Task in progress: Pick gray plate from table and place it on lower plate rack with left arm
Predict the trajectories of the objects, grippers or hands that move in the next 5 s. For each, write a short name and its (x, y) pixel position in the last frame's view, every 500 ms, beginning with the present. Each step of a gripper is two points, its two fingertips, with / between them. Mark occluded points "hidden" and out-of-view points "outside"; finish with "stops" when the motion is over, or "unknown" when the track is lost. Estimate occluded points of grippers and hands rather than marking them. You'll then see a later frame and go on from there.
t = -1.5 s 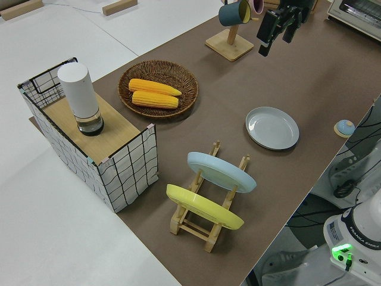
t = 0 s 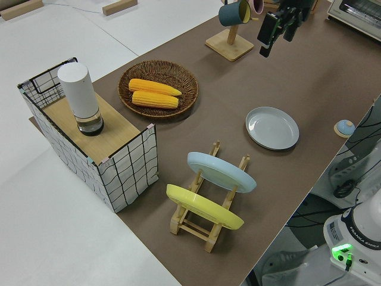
black robot gripper: (264, 55)/(288, 39) (263, 64)/(285, 48) (262, 74)/(283, 57) (261, 88)/(281, 71) (260, 105)/(279, 89) (258, 115)/(276, 98) (256, 124)/(274, 108) (254, 132)/(271, 116) (250, 137)/(266, 122) (250, 139)/(266, 123) (250, 140)/(265, 125)

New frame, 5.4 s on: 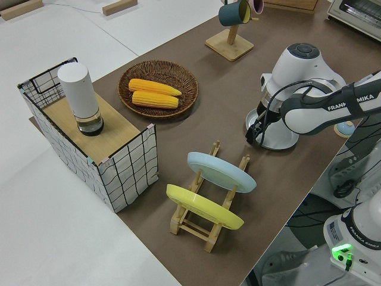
gray plate: (272, 128) (272, 127) (272, 126) (273, 125) (273, 117) (274, 109) (279, 96) (286, 82) (291, 70) (291, 64) (284, 72)
black robot gripper: (249, 142)/(265, 127) (252, 141)/(263, 130) (255, 141)/(261, 133) (257, 140)/(260, 136) (258, 129)/(261, 125) (259, 118)/(262, 113) (263, 104)/(266, 100) (269, 89)/(272, 84) (274, 77)/(277, 72) (275, 71)/(278, 66) (268, 76)/(271, 72)

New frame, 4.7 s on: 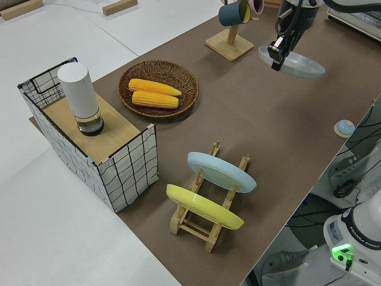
gray plate: (292, 63) (281, 76) (269, 90) (260, 103) (254, 114) (248, 124) (245, 130) (244, 132) (242, 134) (240, 138) (238, 142)
black robot gripper: (275, 69)/(278, 64) (265, 79)/(268, 75) (255, 90)/(258, 86) (247, 99)/(251, 96) (245, 107)/(248, 104) (243, 113)/(245, 111) (244, 118)/(246, 116) (245, 119)/(247, 117) (245, 122)/(247, 120) (244, 126)/(246, 124) (244, 131)/(245, 128)

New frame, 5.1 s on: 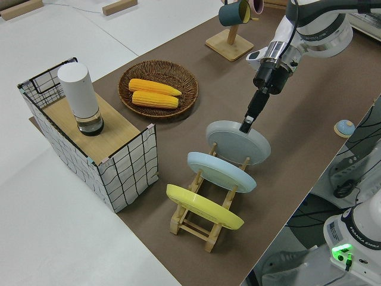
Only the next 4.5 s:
black robot gripper: (243, 131)/(245, 129) (243, 132)/(245, 130) (242, 133)/(246, 130) (243, 131)/(248, 124) (252, 98)/(258, 94) (262, 64)/(268, 62) (272, 48)/(282, 42) (281, 33)/(296, 23) (286, 24)/(303, 12) (286, 20)/(305, 7)

